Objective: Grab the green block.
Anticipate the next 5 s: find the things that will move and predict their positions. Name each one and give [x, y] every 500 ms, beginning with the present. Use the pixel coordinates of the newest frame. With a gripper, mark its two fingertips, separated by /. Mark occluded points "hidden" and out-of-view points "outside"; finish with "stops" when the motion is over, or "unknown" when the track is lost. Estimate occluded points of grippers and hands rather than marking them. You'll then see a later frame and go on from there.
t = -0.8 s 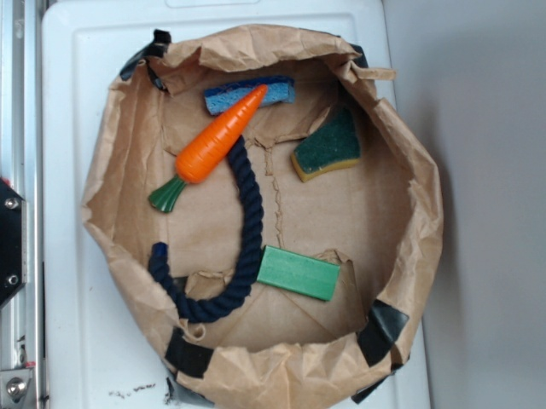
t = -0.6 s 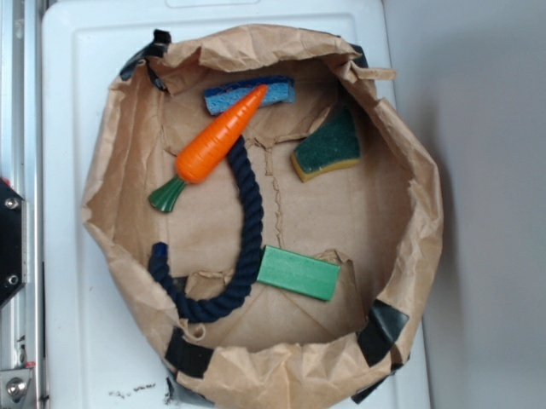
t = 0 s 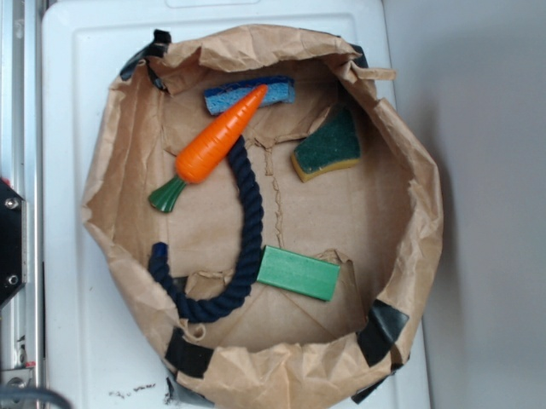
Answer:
green block: [299, 273] [299, 273] [299, 273] hidden hidden hidden hidden hidden hidden hidden [253, 234]
robot's right gripper: outside [133, 239]/[137, 369] [233, 221]/[227, 334] [234, 220]/[227, 332] [268, 234]/[259, 336] [289, 220]/[283, 309] [296, 220]/[292, 302] [263, 236]/[251, 313] [280, 234]/[273, 304] [277, 241]/[274, 297] [243, 214]/[238, 275]

